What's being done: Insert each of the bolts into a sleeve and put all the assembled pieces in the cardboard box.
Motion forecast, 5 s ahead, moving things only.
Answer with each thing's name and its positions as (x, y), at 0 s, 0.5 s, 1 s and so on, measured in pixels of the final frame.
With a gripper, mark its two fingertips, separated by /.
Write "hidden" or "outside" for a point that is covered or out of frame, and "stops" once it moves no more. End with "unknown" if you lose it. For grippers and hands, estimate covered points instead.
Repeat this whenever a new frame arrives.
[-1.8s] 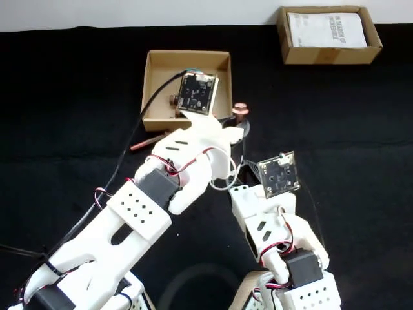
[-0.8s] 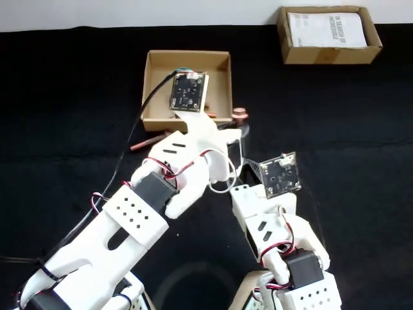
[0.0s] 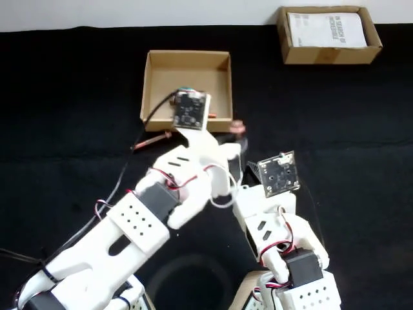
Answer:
copper bolt: (236, 143) (237, 161) (242, 165) (238, 113) (211, 98) (201, 98) (199, 101) (201, 102) (200, 104) stops
black sleeve: (237, 166) (237, 166) (243, 162) (244, 112) hidden hidden hidden (197, 101) (197, 104) stops
assembled bolt and sleeve: (188, 101) (188, 101) (188, 101) (188, 101) (188, 101) hidden hidden (187, 88) (187, 92) stops
left gripper: (234, 136)/(243, 138) (234, 156)/(244, 160) (200, 163)/(232, 184) (130, 146)/(138, 147) (82, 151)/(89, 151) (76, 163)/(83, 163) (85, 177)/(92, 177) (90, 184)/(96, 184) stops
right gripper: (230, 162)/(245, 161) (230, 163)/(245, 161) (234, 157)/(251, 155) (229, 107)/(246, 104) (205, 101)/(212, 92) (196, 104)/(199, 92) (191, 110)/(198, 95) (174, 138)/(192, 117) (159, 170)/(176, 150) (156, 180)/(166, 163) (157, 174)/(163, 163)

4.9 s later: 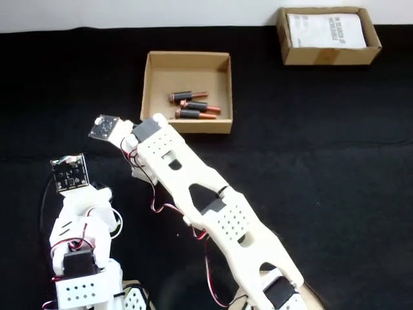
black sleeve: hidden hidden hidden (299, 21) (339, 68) (367, 140) hidden hidden hidden hidden hidden
left gripper: (90, 184)/(97, 184) (90, 184)/(97, 184) (90, 184)/(97, 184) (102, 195)/(108, 196) (109, 206)/(116, 206) (108, 187)/(115, 187) (120, 165)/(126, 166) (134, 143)/(144, 145) (142, 135)/(152, 144) (148, 135)/(156, 146) (150, 137)/(156, 146)
right gripper: (156, 180)/(161, 169) (163, 150)/(170, 139) (176, 110)/(186, 100) (253, 44)/(276, 39) (324, 60)/(354, 59) (353, 130)/(379, 134) (375, 175)/(391, 179) (389, 196)/(402, 201) (401, 198)/(409, 208) (409, 197)/(412, 209) (409, 196)/(412, 208)

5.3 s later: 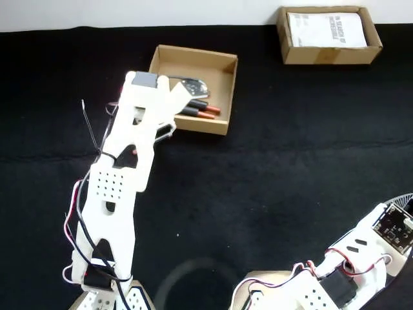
copper bolt: (152, 143) (152, 142) hidden (175, 116) (190, 122) (208, 122) (226, 118) (245, 114) (249, 116) (244, 123) (241, 125)
black sleeve: hidden hidden hidden (273, 169) (264, 168) hidden hidden hidden hidden (253, 160) (252, 160)
left gripper: (151, 138)/(156, 145) (159, 127)/(165, 134) (168, 108)/(176, 113) (171, 108)/(181, 110) (186, 117)/(196, 119) (203, 118)/(214, 120) (223, 113)/(234, 116) (243, 109)/(253, 112) (247, 111)/(257, 115) (241, 119)/(251, 122) (238, 120)/(248, 124)
right gripper: (408, 196)/(412, 208) (390, 188)/(398, 197) (323, 171)/(340, 173) (263, 163)/(282, 161) (254, 162)/(273, 160) (248, 160)/(267, 158) (245, 157)/(263, 155) (242, 154)/(258, 152) (242, 152)/(258, 151) stops

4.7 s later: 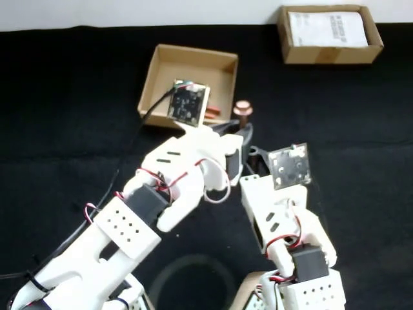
copper bolt: (241, 126) (241, 125) (241, 123) (245, 135) (248, 144) (252, 151) (259, 150) (261, 114) hidden hidden hidden
black sleeve: (253, 160) (251, 160) (250, 160) (250, 161) (250, 161) (254, 159) (260, 148) (261, 110) hidden hidden hidden
left gripper: (238, 121)/(248, 125) (238, 120)/(248, 123) (238, 118)/(248, 121) (242, 130)/(252, 133) (244, 139)/(255, 142) (236, 149)/(259, 164) (213, 162)/(246, 187) (148, 155)/(155, 156) (100, 142)/(107, 142) (102, 156)/(109, 156) (104, 167)/(110, 167)
right gripper: (245, 150)/(260, 149) (244, 152)/(259, 151) (242, 154)/(257, 152) (243, 155)/(258, 153) (242, 155)/(258, 153) (245, 154)/(263, 152) (250, 142)/(270, 140) (246, 101)/(265, 98) (224, 89)/(234, 79) (209, 103)/(215, 92) (200, 112)/(204, 100)

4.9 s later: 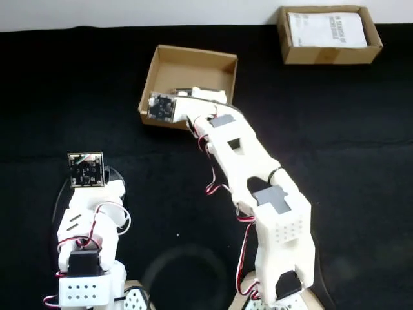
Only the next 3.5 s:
left gripper: (104, 167)/(110, 167) (105, 167)/(111, 167) (105, 167)/(112, 167) (105, 167)/(112, 167) (111, 194)/(118, 195) (117, 227)/(124, 228) stops
right gripper: (197, 114)/(200, 103) (209, 103)/(220, 91) (221, 91)/(239, 80) (267, 172)/(279, 169) (277, 209)/(286, 208) (288, 232)/(295, 232) (288, 235)/(295, 235) (288, 238)/(295, 238)

